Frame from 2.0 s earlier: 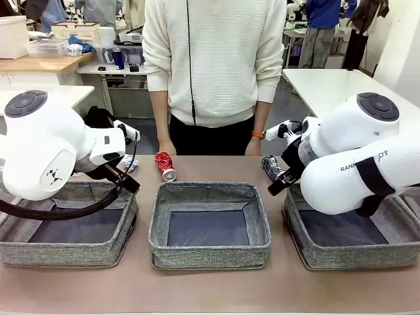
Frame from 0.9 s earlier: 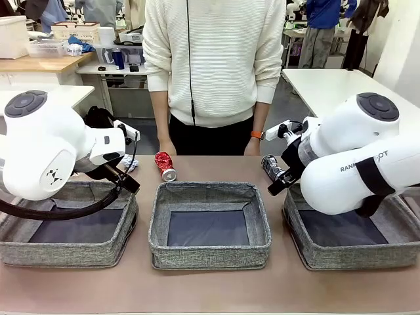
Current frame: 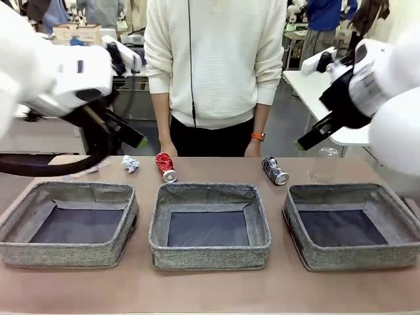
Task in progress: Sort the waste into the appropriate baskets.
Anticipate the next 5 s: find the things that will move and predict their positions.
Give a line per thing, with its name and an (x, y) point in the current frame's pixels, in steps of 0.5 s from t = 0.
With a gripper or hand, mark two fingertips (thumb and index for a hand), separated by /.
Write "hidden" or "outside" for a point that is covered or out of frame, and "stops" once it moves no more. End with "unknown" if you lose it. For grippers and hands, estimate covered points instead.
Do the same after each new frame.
hand on the left: (174, 162)/(167, 169) (173, 161)/(167, 168) (173, 161)/(167, 168) (173, 161)/(167, 168) (173, 161)/(167, 168) (174, 156)/(165, 163) (155, 138)/(138, 144) stops
robot's left gripper: (140, 143)/(114, 123) (127, 145)/(100, 126) (28, 86)/(29, 98) outside outside outside outside outside outside (92, 144)/(61, 148) (95, 142)/(65, 147)
robot's right gripper: (322, 126)/(297, 144) (338, 124)/(310, 140) (370, 123)/(363, 117) outside outside outside stops

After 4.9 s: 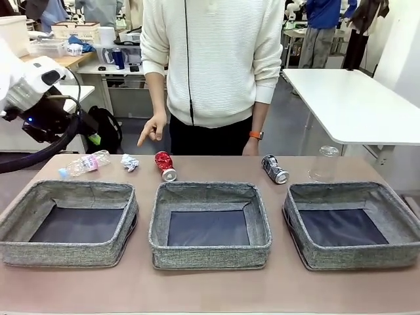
crumpled white paper: (130, 163) (130, 163) (130, 163) (130, 163) (130, 163) (130, 163) (130, 163) (129, 163) (121, 153) (109, 156) (98, 161)
hand on the left: (154, 139)/(138, 146) (155, 139)/(139, 146) (156, 140)/(140, 146) (156, 140)/(141, 147) (157, 141)/(142, 148) (156, 141)/(142, 148) (156, 141)/(141, 148) (154, 141)/(141, 148) (157, 148)/(150, 153) (155, 155)/(149, 160) (152, 159)/(145, 167)
hand on the right: (244, 161)/(249, 168) (244, 161)/(249, 168) (244, 161)/(249, 168) (244, 161)/(249, 169) (244, 161)/(249, 169) (244, 161)/(248, 169) (244, 161)/(248, 169) (242, 161)/(247, 169) (237, 161)/(242, 168) (232, 160)/(237, 167) (226, 159)/(231, 167)
robot's left gripper: (95, 142)/(65, 147) (111, 145)/(83, 149) (123, 149)/(98, 152) (133, 162)/(109, 165) (137, 164)/(114, 167) (135, 163)/(118, 166) (130, 165)/(125, 166) (129, 166)/(126, 166) (122, 157)/(119, 157) (89, 164)/(85, 164) (95, 165)/(91, 166)

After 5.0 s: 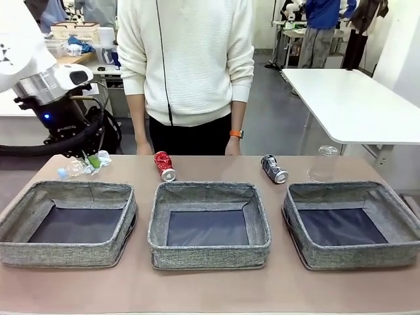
crumpled white paper: (98, 161) (135, 133) (199, 99) (201, 71) (207, 48) (212, 46) (212, 46) (212, 46) (212, 46) (212, 46) (218, 48)
hand on the left: (152, 159)/(145, 167) (151, 159)/(145, 167) (153, 160)/(146, 167) (161, 160)/(155, 167) (172, 161)/(165, 167) stops
hand on the right: (226, 159)/(231, 167) (226, 159)/(230, 167) (227, 160)/(232, 167) (237, 160)/(242, 168) (247, 162)/(252, 169) (248, 162)/(253, 169) (248, 161)/(252, 169) (242, 152)/(248, 158) (280, 123)/(295, 127) (299, 135)/(326, 146) (298, 135)/(325, 146)
robot's left gripper: (95, 165)/(91, 166) (142, 130)/(137, 131) (206, 106)/(200, 106) (206, 79)/(200, 79) (209, 53)/(203, 54) (214, 52)/(208, 53) stops

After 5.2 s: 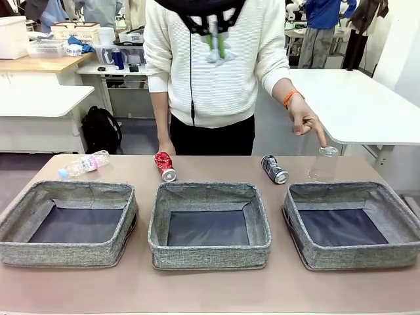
crumpled white paper: (220, 49) (285, 115) (318, 203) (329, 188) (327, 192) (308, 217) stops
hand on the left: (173, 160)/(167, 167) (173, 159)/(167, 166) (171, 159)/(165, 166) (173, 160)/(166, 167) (173, 160)/(166, 167) (173, 160)/(166, 167) (169, 160)/(162, 167) (156, 161)/(150, 167) (152, 161)/(145, 168) (152, 159)/(145, 166) (154, 159)/(148, 166)
hand on the right: (298, 135)/(324, 146) (299, 134)/(325, 146) (297, 135)/(324, 146) (296, 135)/(322, 146) (295, 136)/(320, 148) (295, 136)/(320, 148) (250, 123)/(254, 130) (235, 150)/(239, 157) (230, 159)/(235, 166) stops
robot's left gripper: (220, 55)/(215, 56) (290, 122)/(284, 122) (322, 203)/(317, 203) (332, 188)/(328, 187) (344, 191)/(312, 185) (343, 192)/(311, 186) (342, 190)/(304, 182) (337, 157)/(295, 154) (276, 63)/(227, 80) (117, 40)/(99, 81) (39, 127)/(47, 162)
robot's right gripper: outside outside outside outside outside outside outside outside outside (384, 157)/(400, 120) (361, 143)/(370, 98)

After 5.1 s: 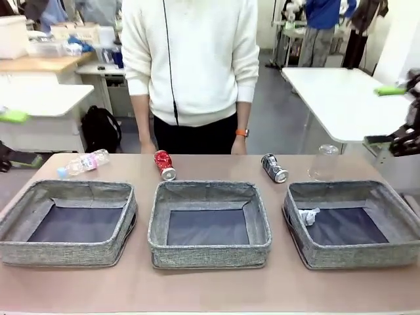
hand on the left: (155, 159)/(148, 166) (169, 160)/(163, 167) stops
hand on the right: (232, 157)/(237, 165) (241, 159)/(245, 167) (244, 159)/(249, 167) (243, 154)/(244, 160) (246, 136)/(257, 146) (248, 125)/(268, 140) (248, 125)/(268, 141) (248, 124)/(267, 141) (248, 125)/(267, 141) stops
robot's left gripper: (26, 124)/(38, 162) outside outside stops
robot's right gripper: (365, 141)/(374, 95) (410, 144)/outside (398, 144)/(408, 97) (398, 144)/(408, 97) (398, 144)/(408, 97) (398, 144)/(408, 97) (393, 149)/(397, 105) (327, 135)/(298, 119) (326, 135)/(297, 120) (308, 137)/(281, 130) (295, 157)/(271, 156)

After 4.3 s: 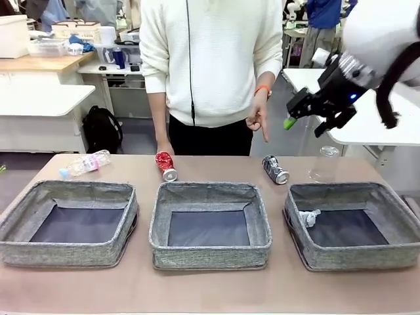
crushed black and silver can: (275, 169) (275, 169) (275, 169) (275, 169) (276, 169) (278, 170) (278, 170) (291, 147) (329, 142) (327, 149) (283, 129)
hand on the left: (172, 161)/(165, 167) (171, 161)/(165, 167) (171, 161)/(164, 167) (170, 161)/(163, 167) (170, 161)/(163, 167) (170, 161)/(163, 167) (170, 161)/(163, 167) (168, 161)/(161, 168) (163, 163)/(156, 170) (152, 162)/(145, 169) (152, 162)/(146, 168)
hand on the right: (249, 125)/(266, 142) (247, 125)/(264, 142) (245, 125)/(262, 142) (243, 126)/(261, 143) (243, 126)/(261, 143) (243, 126)/(261, 143) (243, 125)/(261, 142) (241, 127)/(253, 138) (238, 157)/(243, 163) (232, 157)/(236, 164) (233, 159)/(237, 166)
robot's right gripper: (315, 135)/(286, 125) (299, 149)/(274, 146) (289, 165)/(266, 164) (287, 169)/(264, 168) (286, 170)/(270, 170) (282, 173)/(272, 173) (282, 173)/(272, 173) (293, 154)/(283, 151) (331, 143)/(316, 137) (333, 153)/(317, 147) (292, 134)/(274, 130)

